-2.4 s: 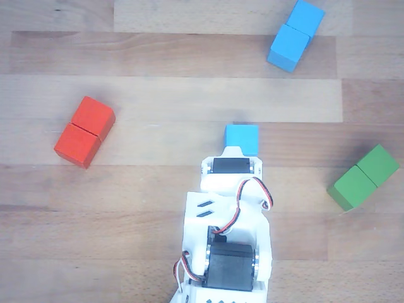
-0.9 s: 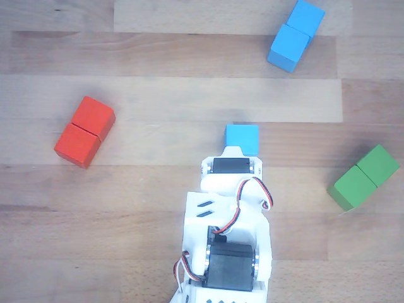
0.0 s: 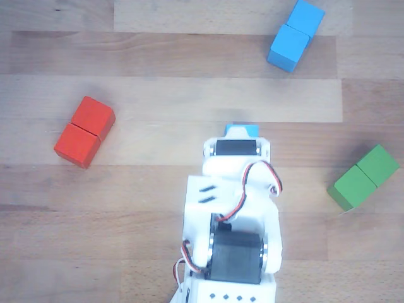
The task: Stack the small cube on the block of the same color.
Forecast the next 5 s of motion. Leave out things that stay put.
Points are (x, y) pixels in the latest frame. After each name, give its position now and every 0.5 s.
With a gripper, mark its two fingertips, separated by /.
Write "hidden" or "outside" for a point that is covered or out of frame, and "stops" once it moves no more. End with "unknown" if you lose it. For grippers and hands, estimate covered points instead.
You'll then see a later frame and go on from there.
white robot gripper: (237, 133)/(237, 140) (241, 112)/(241, 120) (241, 122)/(240, 131) (236, 82)/(237, 140) (234, 71)/(236, 145) (244, 88)/(242, 150) (248, 102)/(244, 155) (245, 112)/(242, 158) (244, 117)/(242, 158) (244, 127)/(242, 157) (248, 119)/(246, 149)

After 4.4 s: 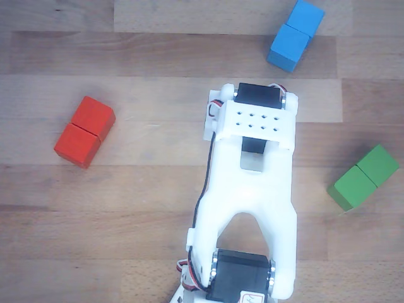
white robot gripper: (244, 127)/(242, 157) (244, 127)/(242, 157) (264, 86)/(261, 116) (284, 45)/(280, 76) (295, 11)/(290, 42) (299, 13)/(292, 45) (306, 18)/(299, 50) (309, 8)/(299, 51) (331, 4)/(316, 56) (372, 9)/(348, 66) outside

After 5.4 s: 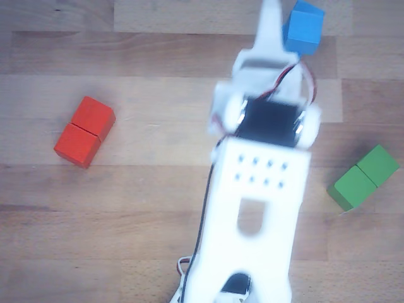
white robot gripper: (273, 0)/(263, 80) (230, 42)/(231, 128) (217, 77)/(222, 153) (221, 134)/(222, 153) (222, 146)/(222, 153) stops

